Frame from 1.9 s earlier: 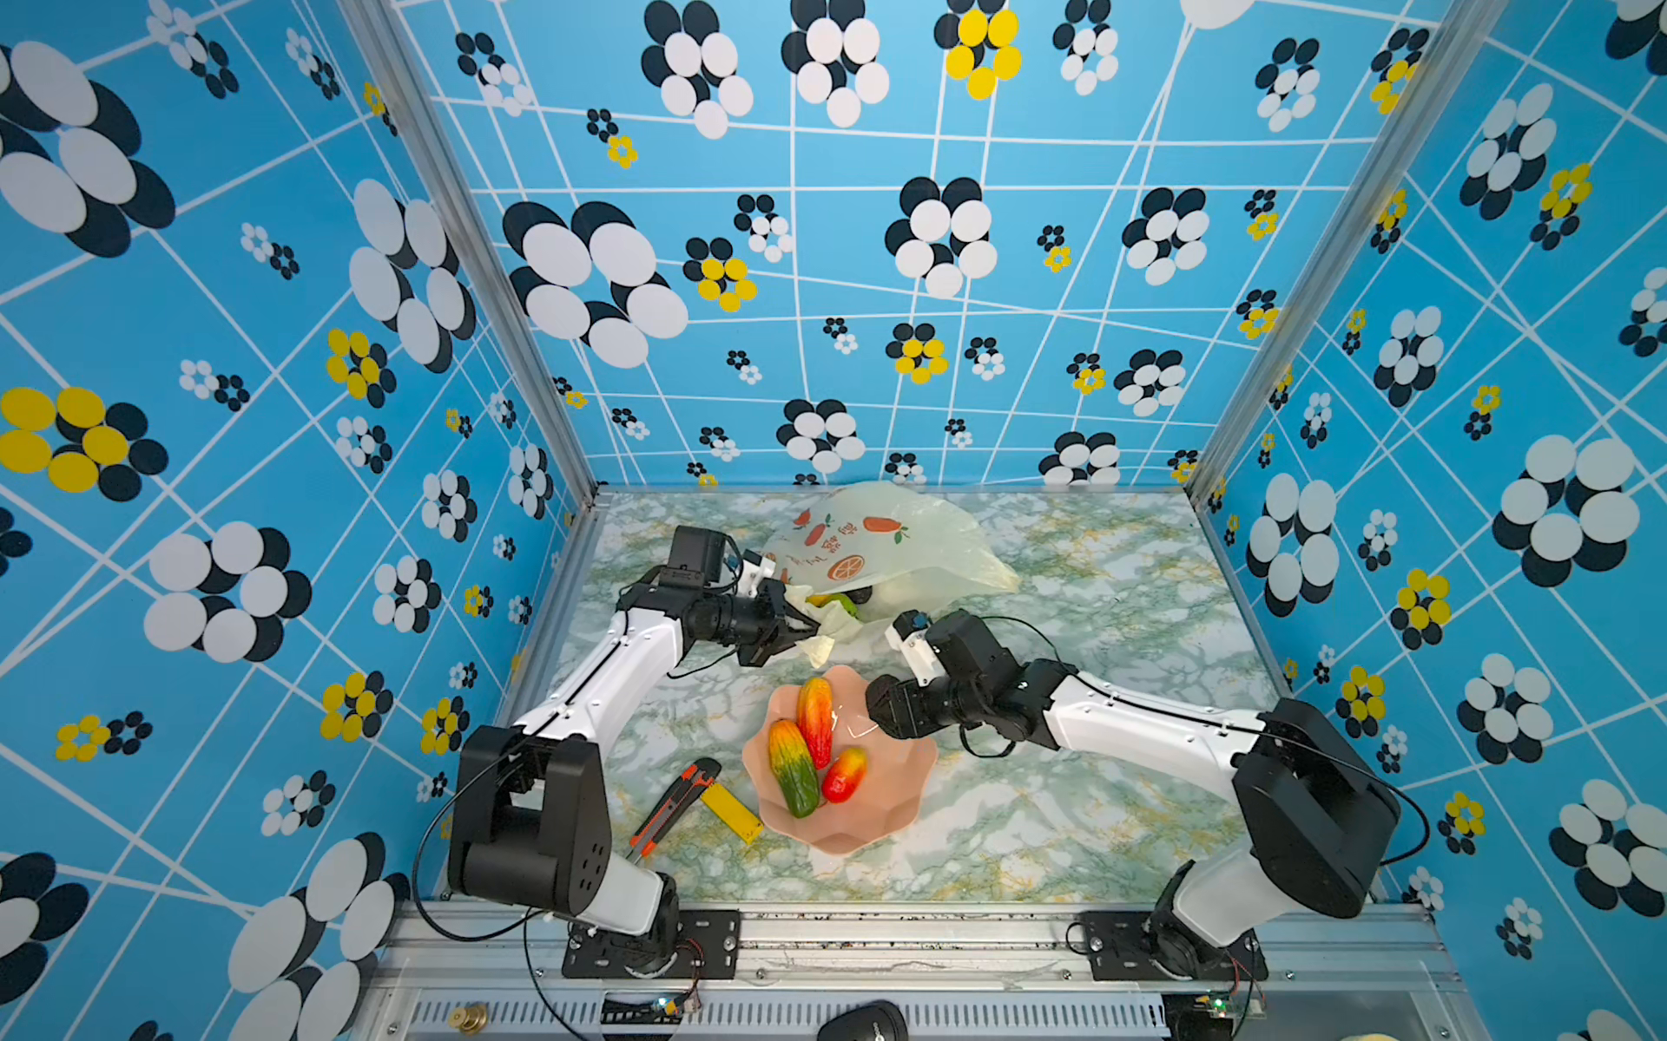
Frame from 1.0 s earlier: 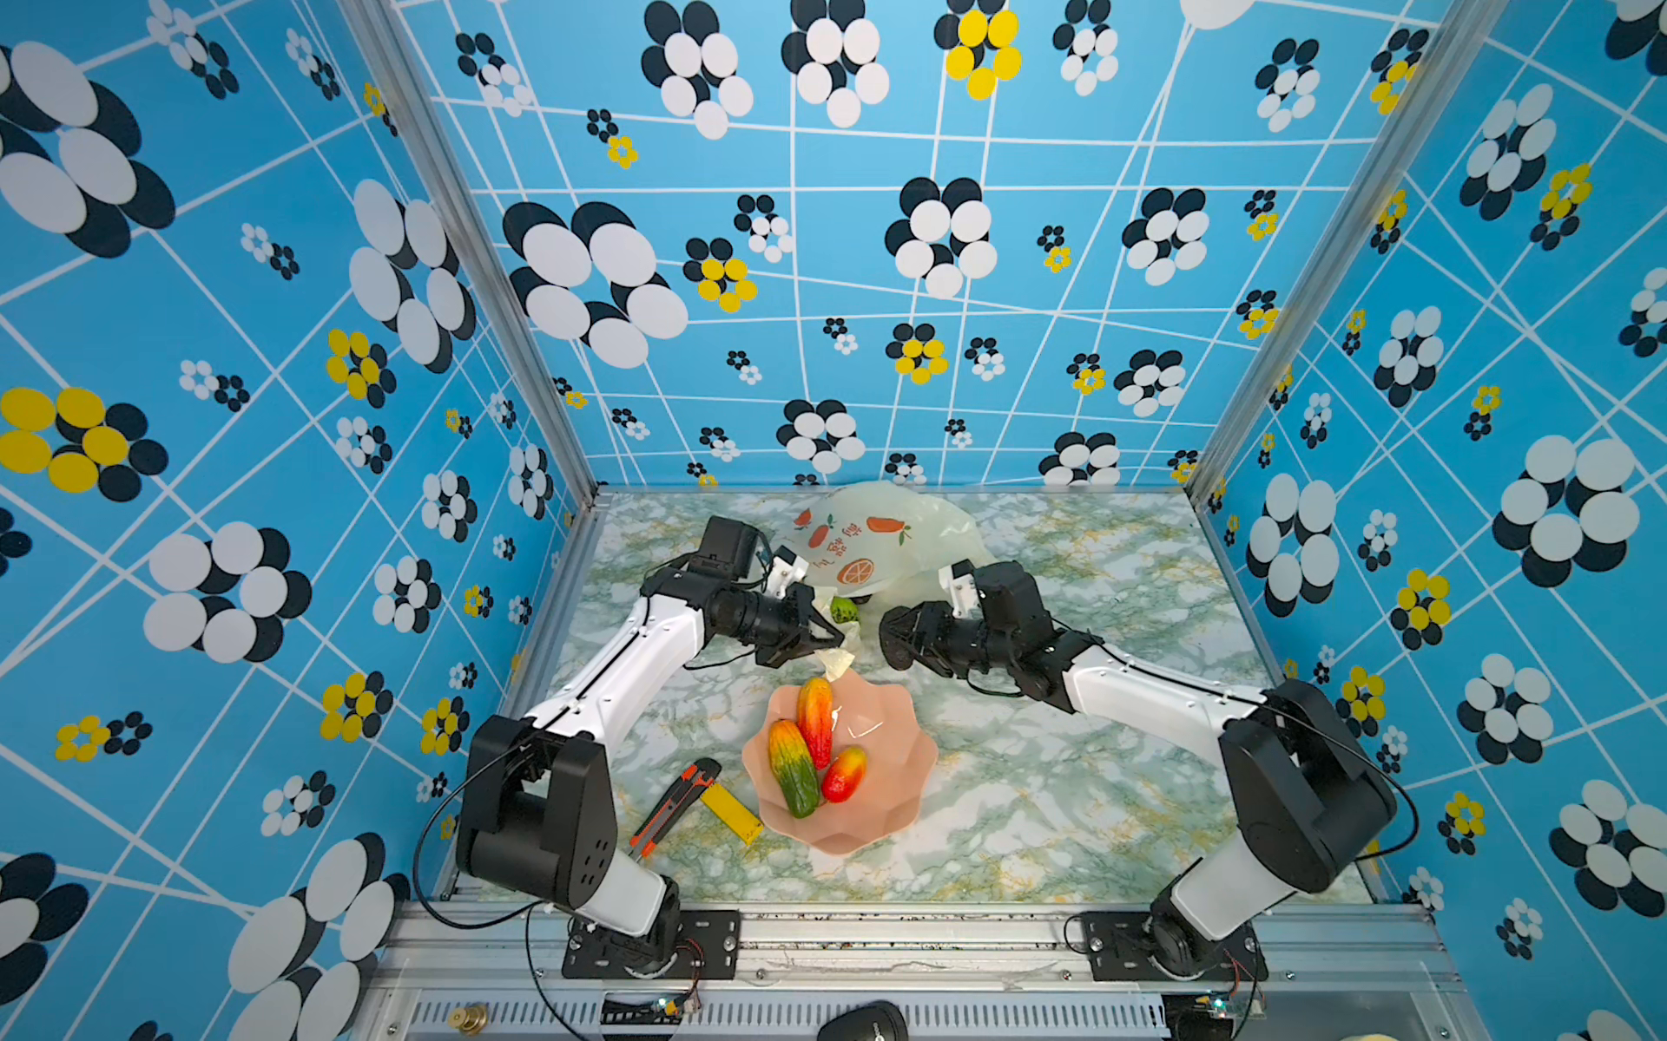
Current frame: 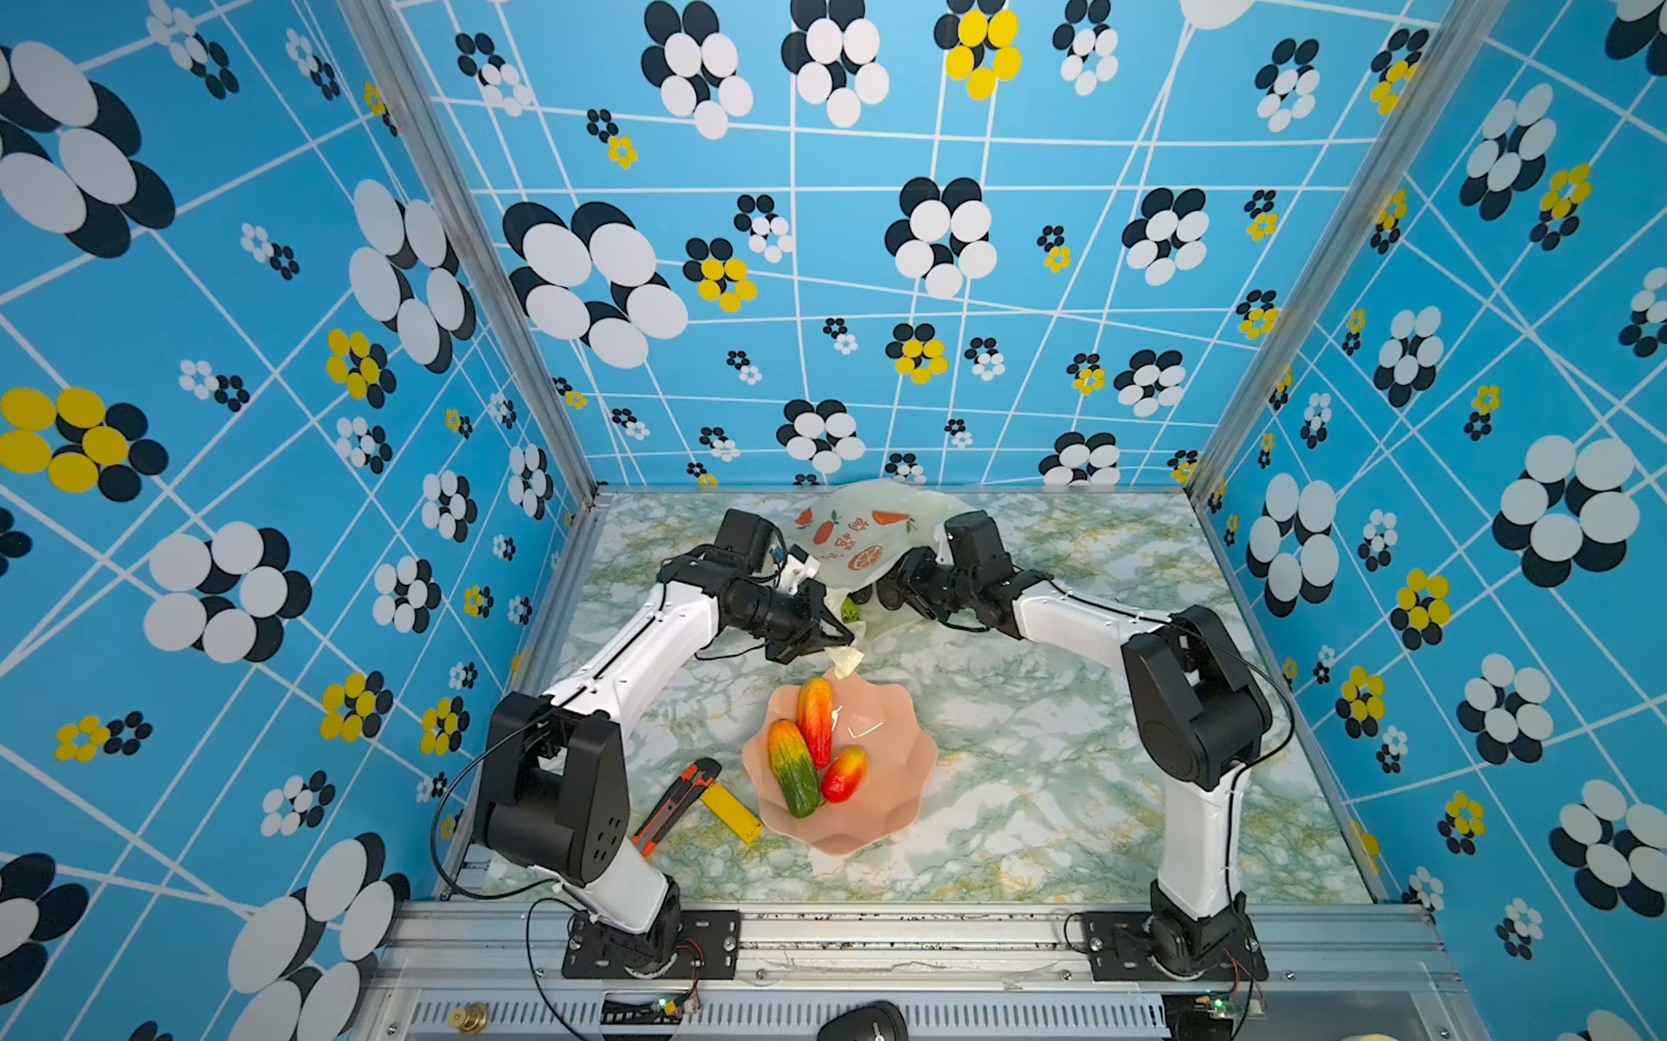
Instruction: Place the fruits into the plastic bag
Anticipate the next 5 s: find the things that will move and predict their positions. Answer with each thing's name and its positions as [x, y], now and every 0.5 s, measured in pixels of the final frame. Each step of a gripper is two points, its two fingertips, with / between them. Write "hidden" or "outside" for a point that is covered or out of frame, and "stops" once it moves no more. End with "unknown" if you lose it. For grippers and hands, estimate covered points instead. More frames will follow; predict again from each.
left gripper: [854, 635]/[852, 643] [857, 622]/[854, 627] [857, 622]/[854, 627] [857, 622]/[854, 627] [855, 622]/[853, 627] [850, 619]/[847, 625] [845, 612]/[842, 619] [839, 612]/[837, 619] stops
right gripper: [886, 601]/[880, 578] [891, 606]/[883, 580] [910, 589]/[898, 561] [918, 584]/[899, 545] [920, 582]/[895, 541] [919, 606]/[890, 569] [909, 685]/[877, 655] [887, 772]/[858, 746] [846, 745]/[821, 719] [821, 730]/[799, 706] [819, 734]/[799, 713]

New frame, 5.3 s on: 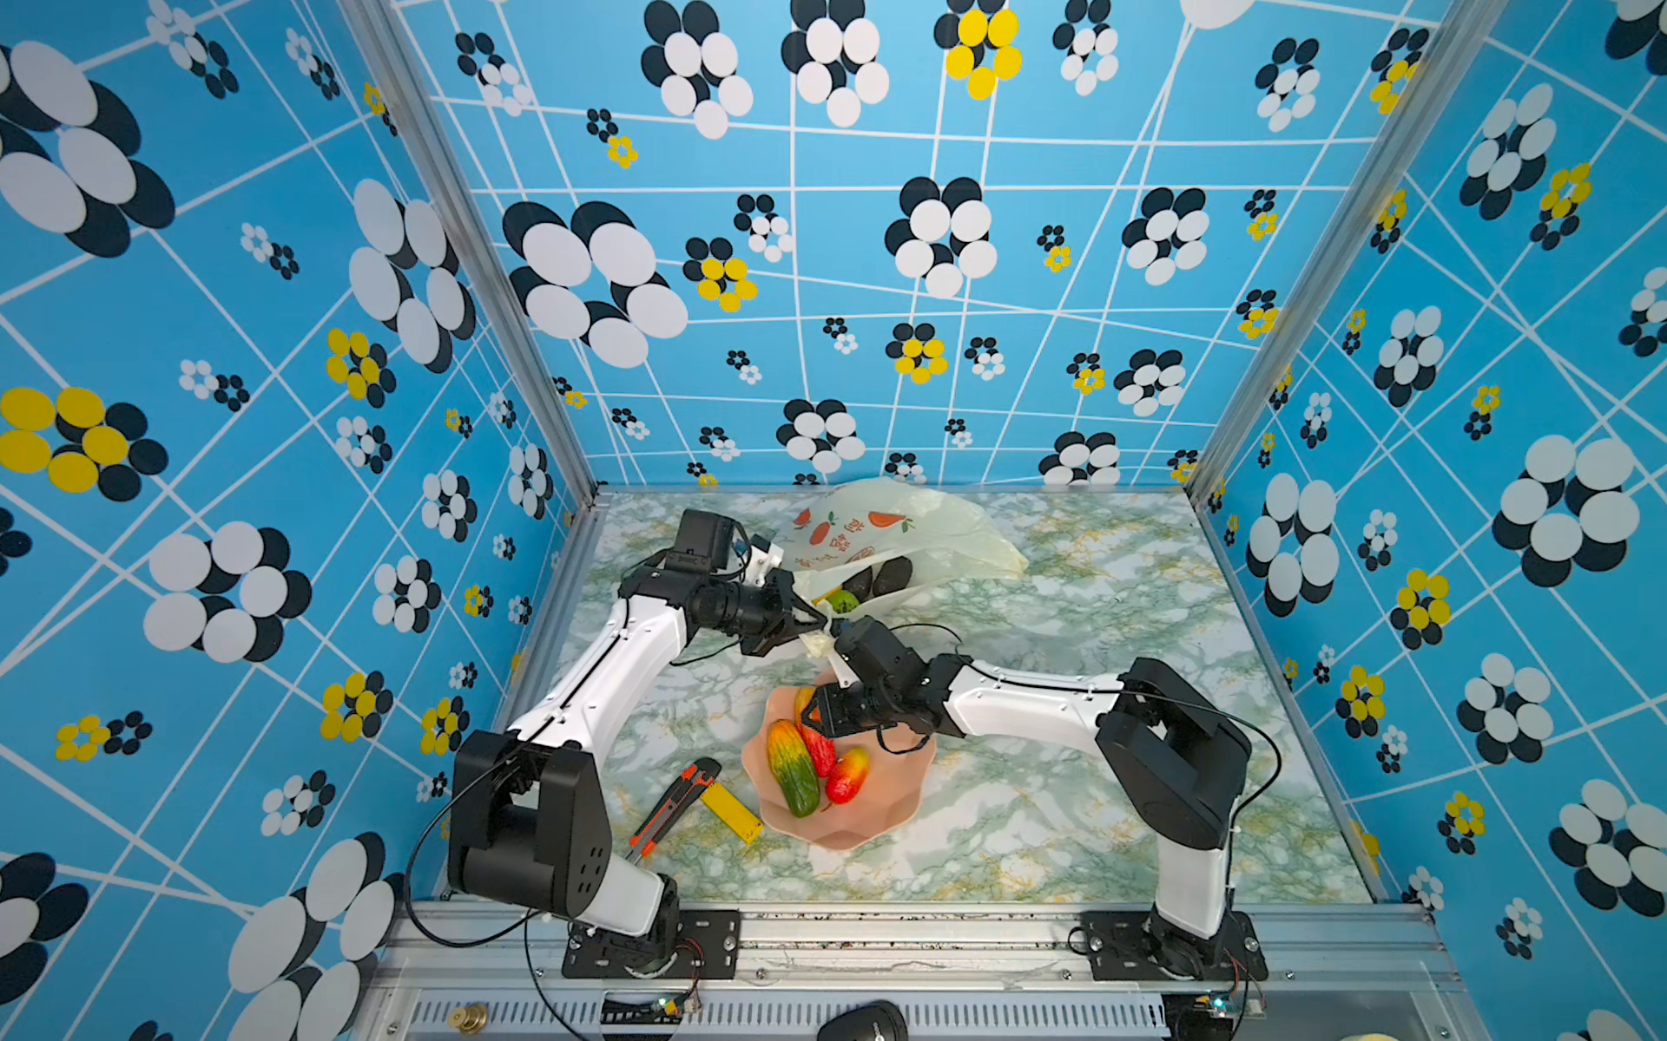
long red-orange mango: [815, 731] [840, 724] [888, 682] [940, 624] [892, 586] [869, 568] [847, 554] hidden hidden hidden hidden
green-orange papaya: [792, 768] [814, 766] [825, 764] stops
right gripper: [820, 734]/[802, 713] [852, 728]/[832, 708] [906, 689]/[888, 666] [961, 636]/[948, 610] [915, 594]/[902, 570] [875, 586]/[865, 558] [862, 557]/[844, 523] [886, 620]/[862, 585] [910, 683]/[880, 647] [920, 752]/[886, 718] [907, 816]/[870, 788]

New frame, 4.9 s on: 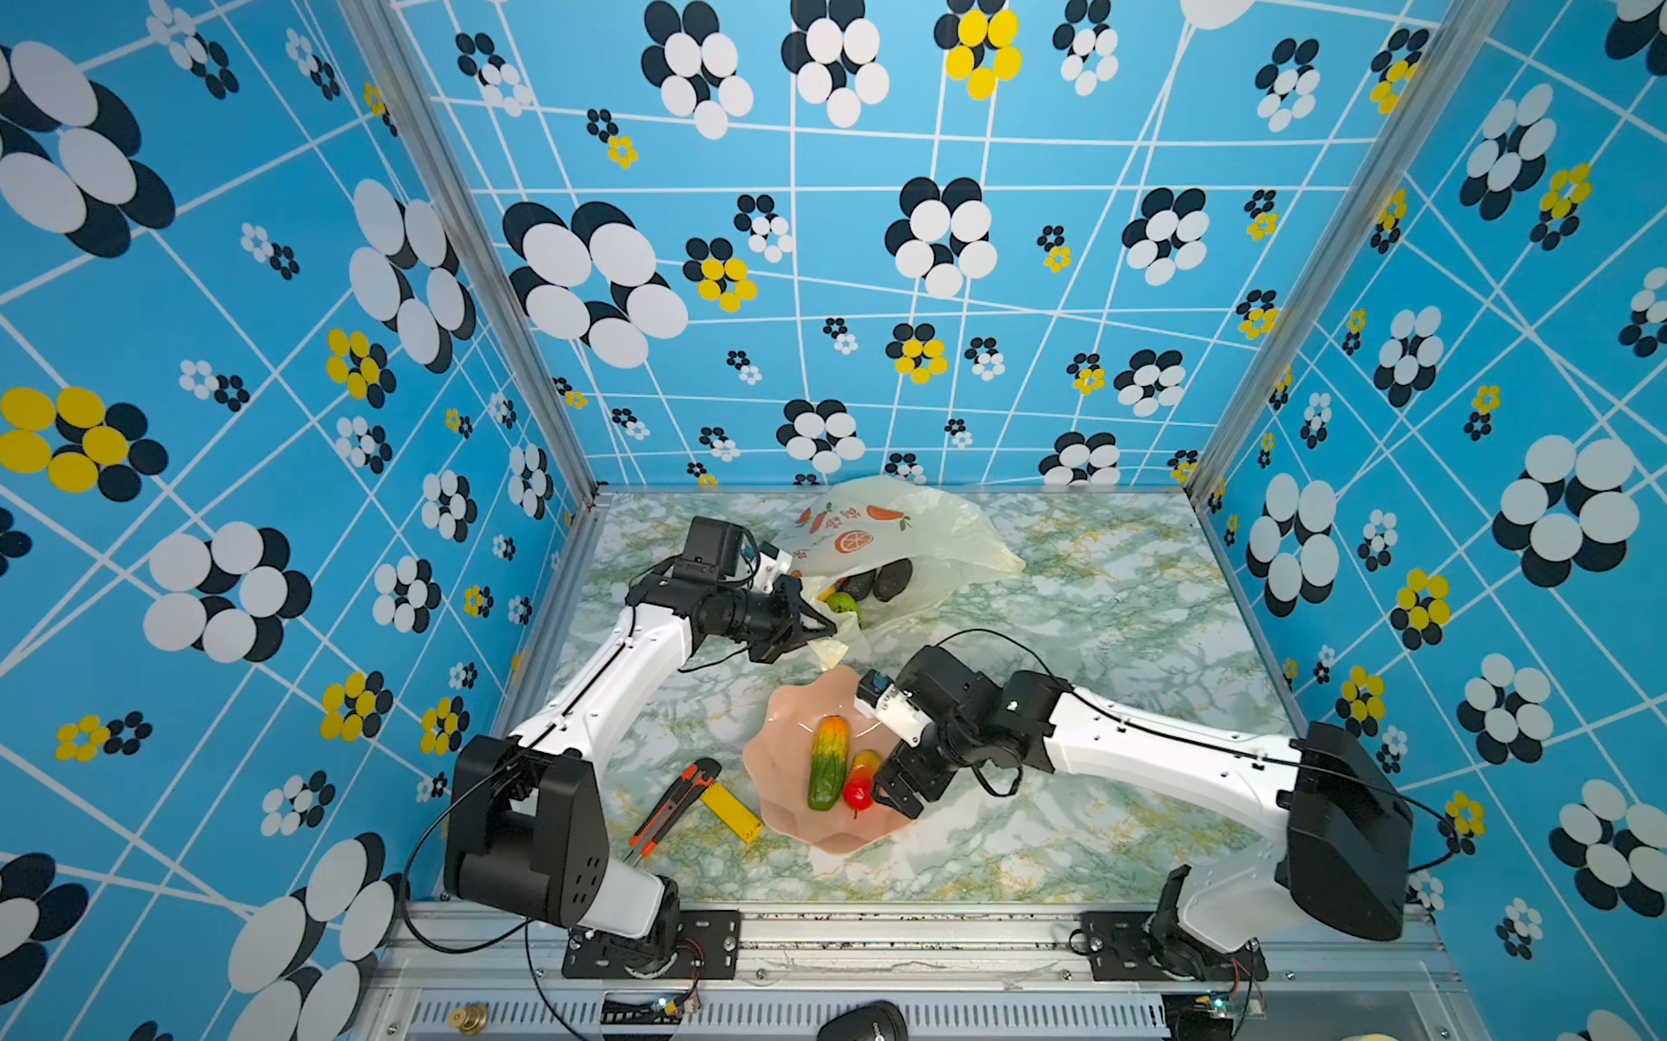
right gripper: [912, 815]/[875, 786] [888, 820]/[849, 796] [883, 820]/[844, 799] [883, 816]/[845, 795] [882, 817]/[845, 794] [872, 819]/[833, 796] [867, 814]/[830, 793] [876, 816]/[839, 793] [884, 794]/[851, 772] [888, 779]/[857, 755] [875, 796]/[844, 770]

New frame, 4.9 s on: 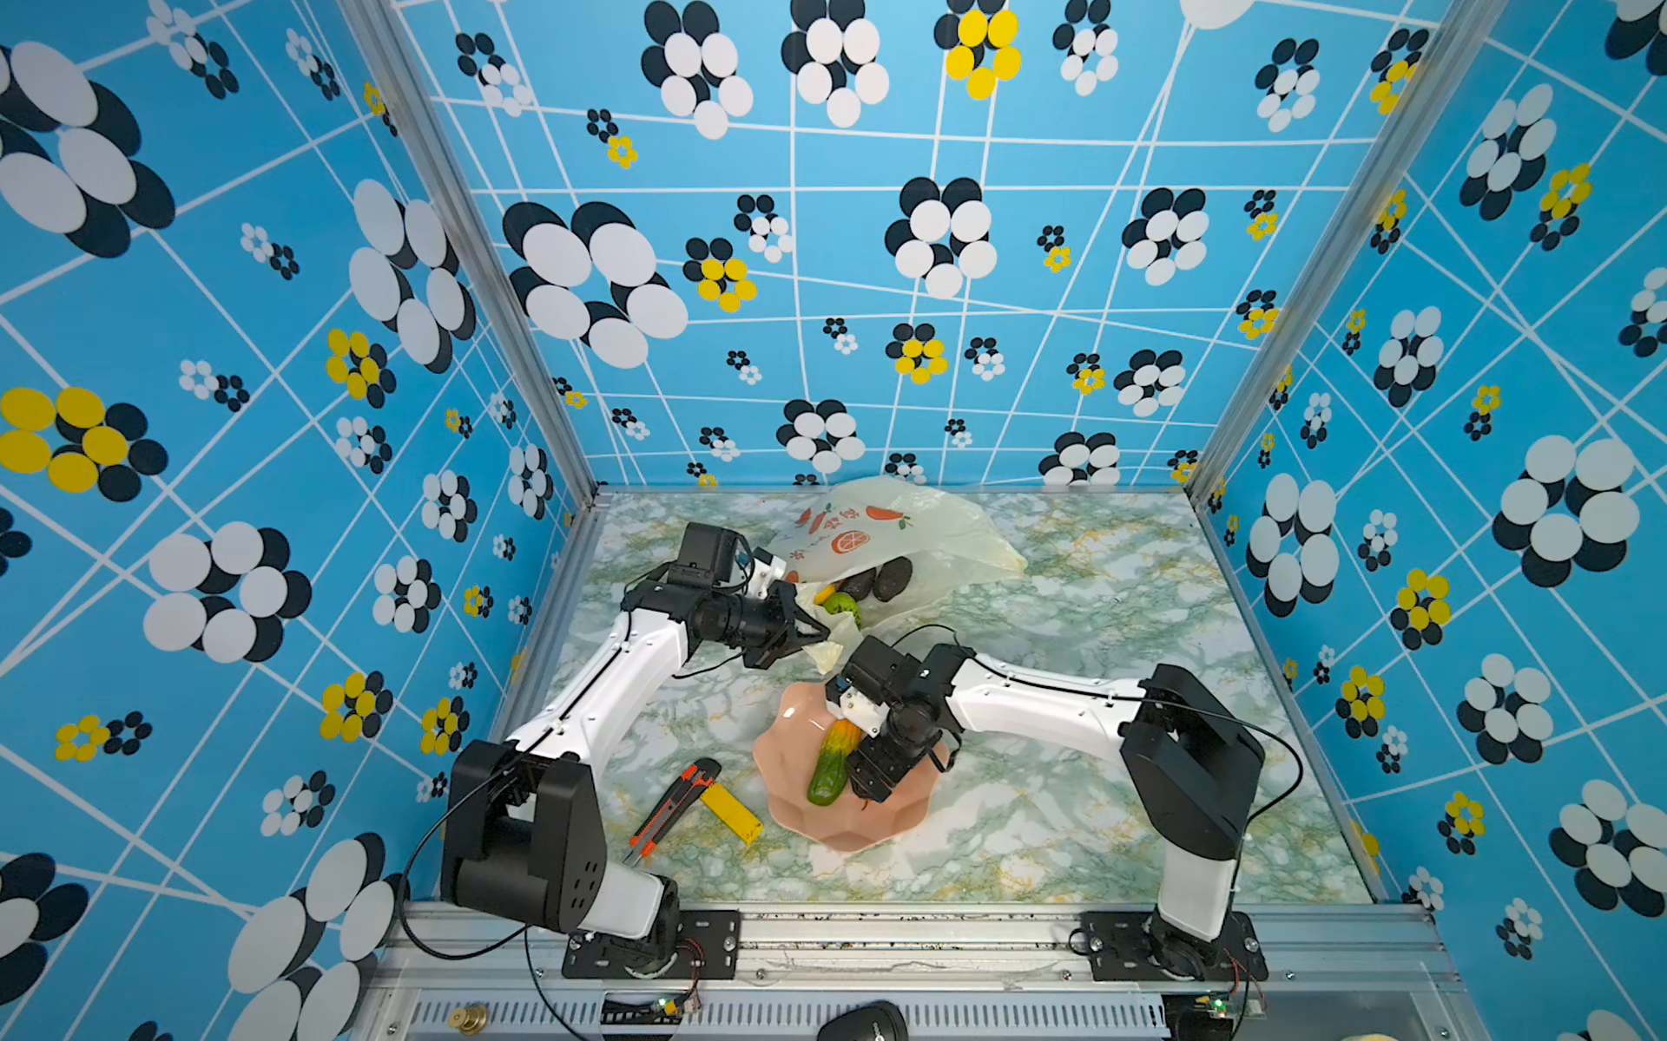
small red-yellow mango: [870, 773] hidden [881, 734] [887, 662] [876, 585] [861, 567] [854, 567] hidden hidden [854, 570] [854, 570]
right gripper: [878, 799]/[847, 773] [873, 784]/[843, 760] [893, 767]/[865, 744] [898, 696]/[875, 675] [882, 611]/[862, 592] [878, 587]/[859, 563] [892, 600]/[868, 568] [908, 675]/[874, 638] [901, 737]/[869, 695] [842, 746]/[816, 718] [825, 774]/[798, 747]

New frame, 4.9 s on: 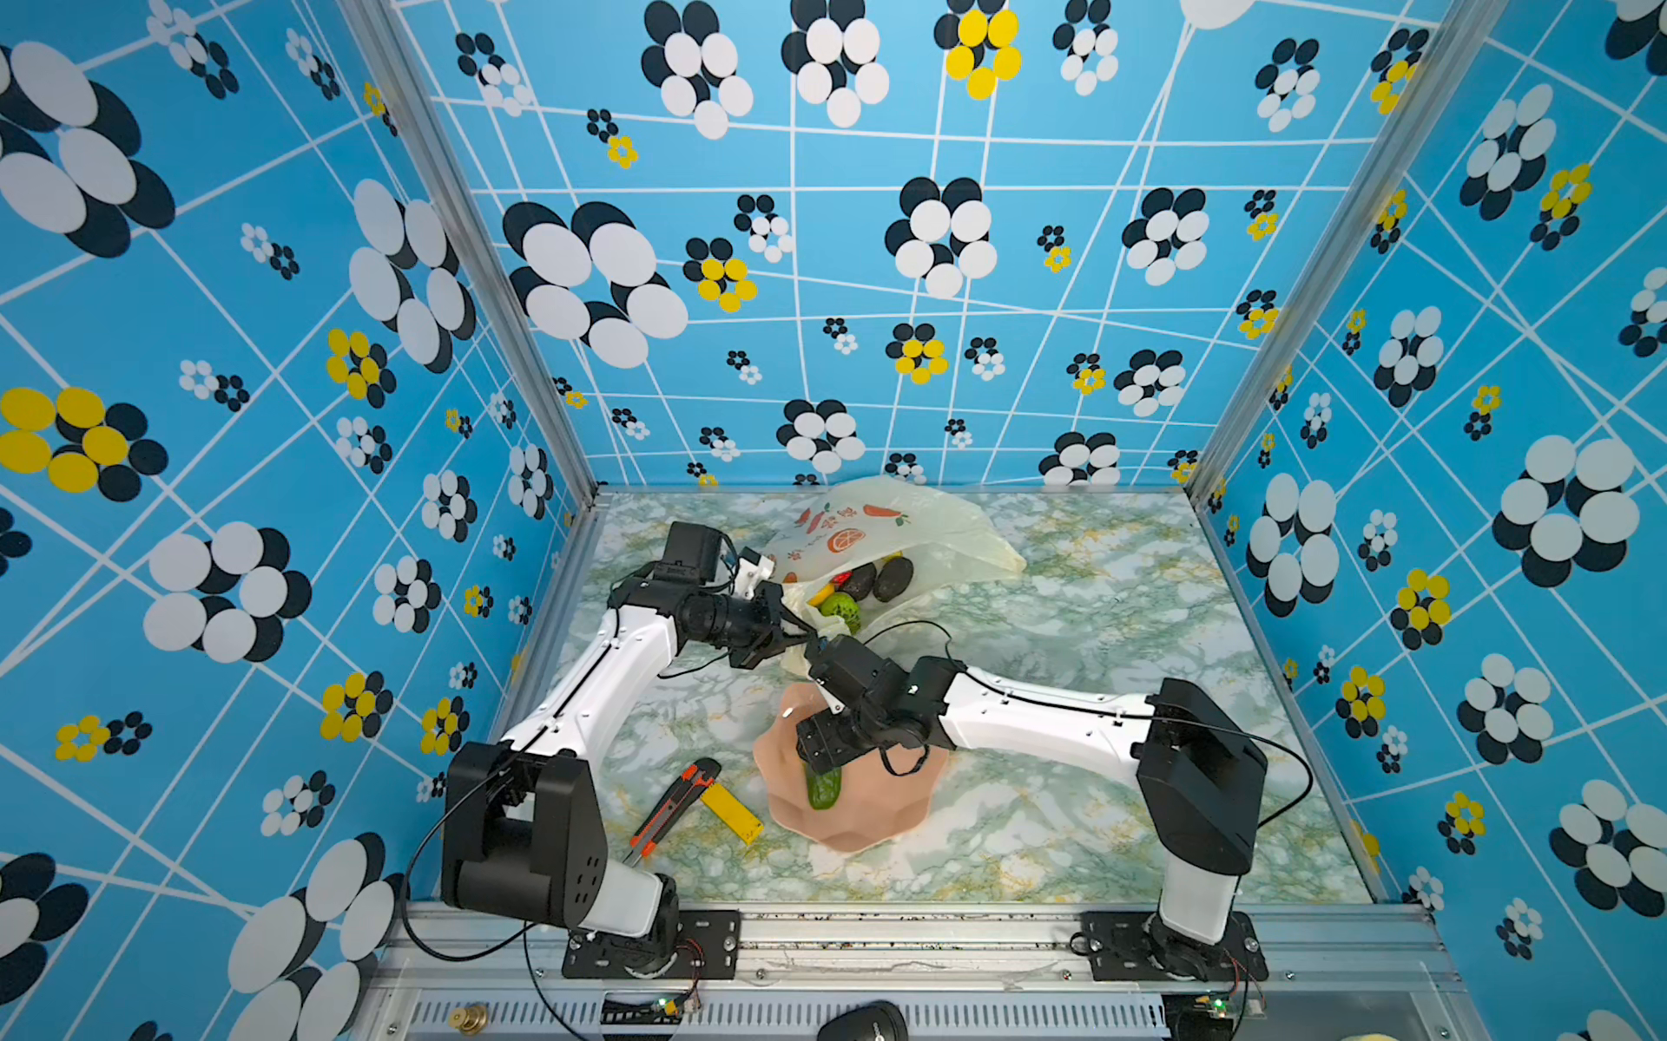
right gripper: [823, 770]/[797, 744] [828, 786]/[800, 755] [845, 782]/[815, 773] [860, 781]/[828, 779] [865, 780]/[833, 778] [865, 778]/[833, 776] [865, 778]/[835, 773] [865, 776]/[836, 768] [868, 771]/[840, 762] [872, 776]/[843, 759] [876, 783]/[843, 758]

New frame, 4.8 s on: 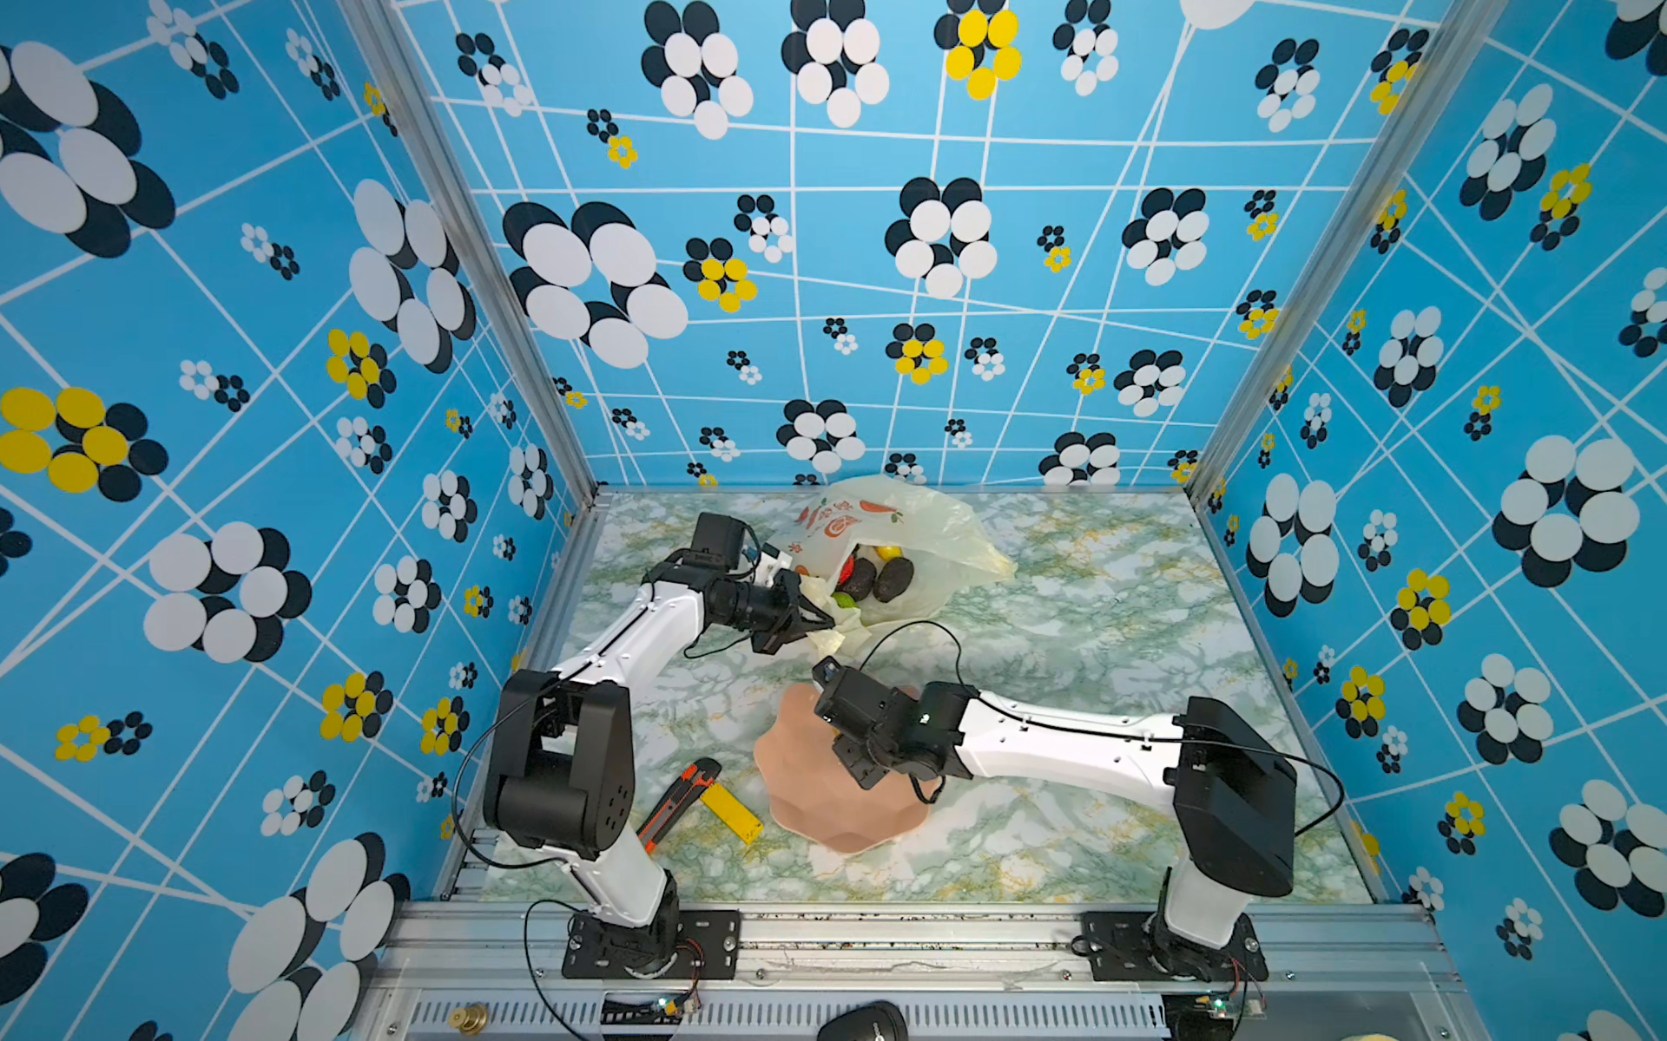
green-orange papaya: hidden hidden hidden [943, 674] [908, 636] [876, 598] [857, 560] hidden hidden hidden hidden
right gripper: [870, 783]/[839, 757] [885, 783]/[850, 759] [912, 783]/[873, 757] [964, 747]/[938, 708] [926, 680]/[897, 651] [891, 618]/[862, 597] [873, 578]/[852, 552] [910, 567]/[884, 546] [976, 609]/[947, 579] [1013, 648]/[984, 609] [1008, 620]/[981, 585]

